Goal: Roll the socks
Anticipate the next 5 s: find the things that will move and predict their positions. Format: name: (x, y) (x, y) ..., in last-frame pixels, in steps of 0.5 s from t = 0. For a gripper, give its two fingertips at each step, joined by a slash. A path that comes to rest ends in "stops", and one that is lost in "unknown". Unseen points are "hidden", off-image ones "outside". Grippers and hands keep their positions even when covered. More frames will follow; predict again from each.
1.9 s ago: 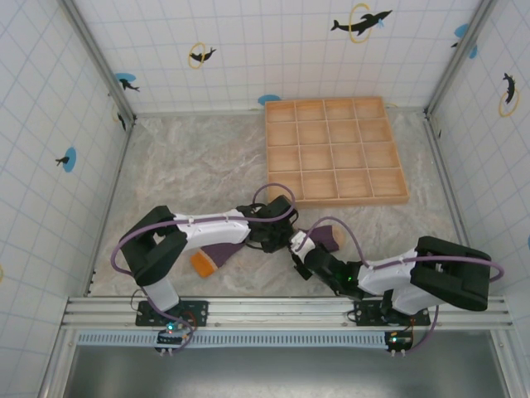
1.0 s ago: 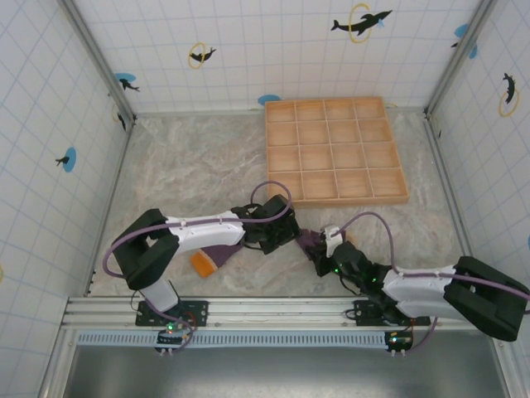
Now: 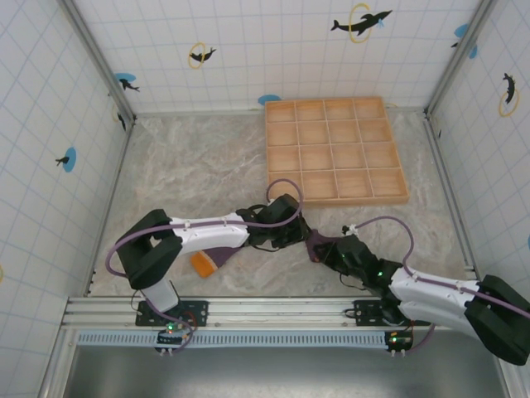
purple sock with tan end: (327, 246) (328, 247) (328, 247) (328, 247) (324, 247) (321, 247) (320, 248) (316, 248) (311, 241) (309, 238) (307, 236)
robot's left gripper: (297, 238)/(311, 233) (299, 242)/(312, 239) (307, 242)/(315, 240) (313, 239)/(314, 239) (310, 238)/(312, 238) (301, 237)/(303, 237) (301, 238)/(303, 237) (300, 239)/(302, 238) (293, 244)/(295, 243) (287, 244)/(289, 243) (288, 243)/(290, 242)
robot's right gripper: (316, 249)/(319, 251) (317, 249)/(320, 251) (317, 249)/(320, 251) (318, 248)/(321, 251) (315, 245)/(329, 251) (331, 237)/(347, 241) (342, 254)/(353, 258) (337, 251)/(338, 251) (329, 230)/(330, 230) (315, 218)/(316, 218) (298, 207)/(318, 201)

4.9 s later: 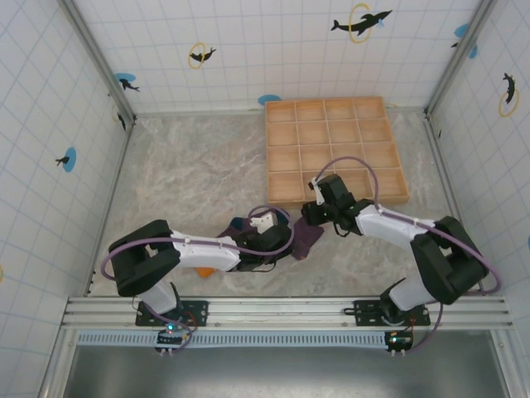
purple sock with tan end: (307, 236) (307, 235) (307, 235) (307, 234) (308, 233) (310, 231) (314, 230) (312, 226) (311, 226) (309, 227) (307, 227)
robot's left gripper: (288, 243)/(290, 242) (289, 243)/(290, 242) (290, 243)/(292, 242) (290, 243)/(292, 242) (290, 242)/(292, 241) (279, 239)/(301, 230) (277, 232)/(302, 225) (286, 240)/(302, 234) (290, 232)/(303, 226) (293, 229)/(303, 225) (298, 225)/(300, 224)
robot's right gripper: (302, 212)/(319, 207) (301, 244)/(322, 230) (300, 258)/(313, 243) (297, 256)/(309, 242) (299, 248)/(302, 245) (303, 242)/(306, 240) (309, 240)/(312, 239) (310, 236)/(312, 237) (309, 235)/(311, 237) (308, 234)/(310, 236) (307, 231)/(315, 237)

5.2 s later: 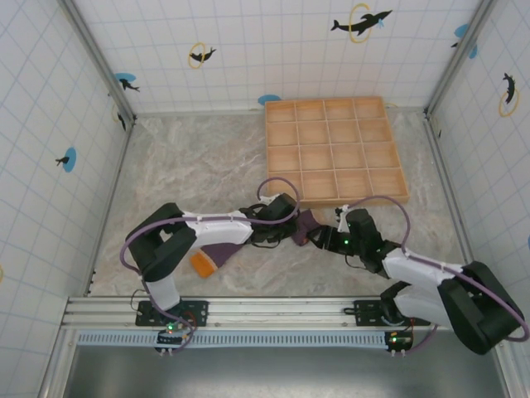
robot's left gripper: (292, 227)/(294, 226) (288, 231)/(290, 230) (289, 232)/(291, 231) (290, 233)/(292, 232) (280, 235)/(302, 224) (279, 227)/(302, 215) (289, 231)/(306, 224) (298, 232)/(311, 228) (308, 227)/(311, 226) (304, 226)/(307, 225) (301, 230)/(304, 230)
robot's right gripper: (307, 234)/(320, 238) (298, 248)/(314, 236) (294, 251)/(307, 235) (294, 248)/(304, 237) (301, 240)/(304, 238) (310, 238)/(312, 237) (311, 238)/(314, 238) (313, 237)/(315, 238) (314, 236)/(318, 239) (312, 236)/(328, 234) (302, 250)/(318, 235)

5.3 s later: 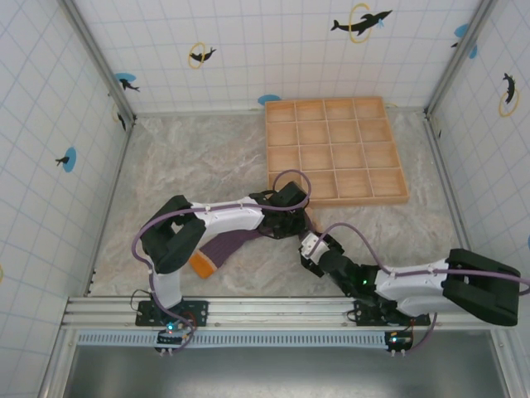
purple sock with tan end: (307, 225) (307, 225) (308, 224) (312, 223) (314, 222) (314, 222) (315, 223) (317, 223) (318, 214) (319, 189) (317, 166)
robot's left gripper: (301, 232)/(304, 231) (301, 232)/(304, 231) (298, 231)/(305, 229) (292, 235)/(313, 228) (302, 228)/(320, 223) (302, 229)/(317, 224) (310, 224)/(319, 221) (316, 223)/(318, 222) (316, 217)/(319, 217) (318, 189)/(321, 188) (317, 163)/(319, 162)
robot's right gripper: (301, 248)/(315, 233) (302, 245)/(313, 234) (307, 239)/(309, 237) (315, 235)/(317, 234) (316, 236)/(319, 235) (316, 236)/(318, 236) (317, 235)/(319, 236) (315, 239)/(327, 240) (321, 221)/(338, 227) (321, 197)/(333, 208) (322, 168)/(327, 180)

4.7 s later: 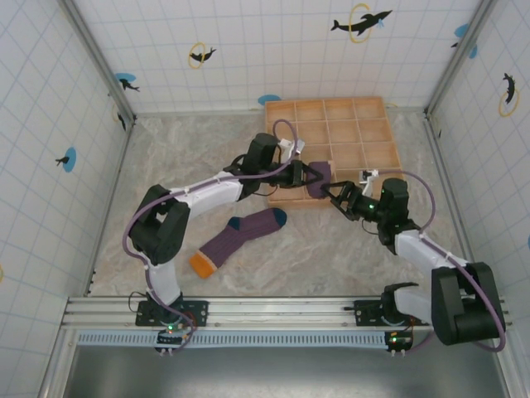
purple sock with tan end: (319, 179) (316, 158) (316, 151) (316, 146) (312, 147) (302, 155) (290, 167) (281, 177) (276, 181) stops
robot's left gripper: (319, 179)/(321, 178) (316, 158)/(318, 157) (317, 150)/(318, 149) (318, 146)/(319, 145) (312, 147)/(314, 146) (287, 153)/(305, 146) (248, 179)/(269, 169) (232, 197)/(255, 186) (232, 198)/(254, 187) (238, 198)/(258, 187) (241, 195)/(261, 184)
robot's right gripper: (322, 187)/(330, 199) (321, 154)/(324, 166) (319, 147)/(320, 158) (316, 143)/(314, 151) (313, 149)/(314, 152) (304, 155)/(306, 157) (286, 178)/(289, 180) (278, 187)/(282, 189) (275, 182)/(279, 185) (273, 183)/(278, 185) (271, 184)/(286, 189)

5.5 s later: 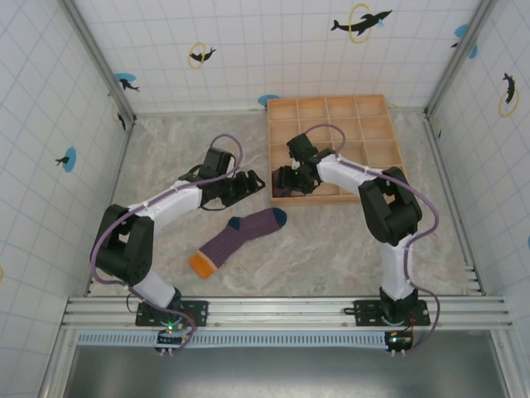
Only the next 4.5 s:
robot's left gripper: (244, 196)/(264, 185) (245, 195)/(264, 184) (245, 193)/(264, 182) (245, 194)/(264, 183) (244, 196)/(264, 186) (235, 198)/(259, 188) (220, 219)/(245, 210) (216, 220)/(241, 210) (216, 219)/(242, 209) (221, 217)/(245, 207)
robot's right gripper: (277, 185)/(295, 188) (282, 182)/(294, 184) (287, 183)/(290, 184) (288, 184)/(291, 185) (281, 180)/(293, 181) (274, 184)/(295, 183) (281, 221)/(296, 219) (273, 219)/(286, 217) (276, 220)/(279, 219) (296, 222)/(297, 222)

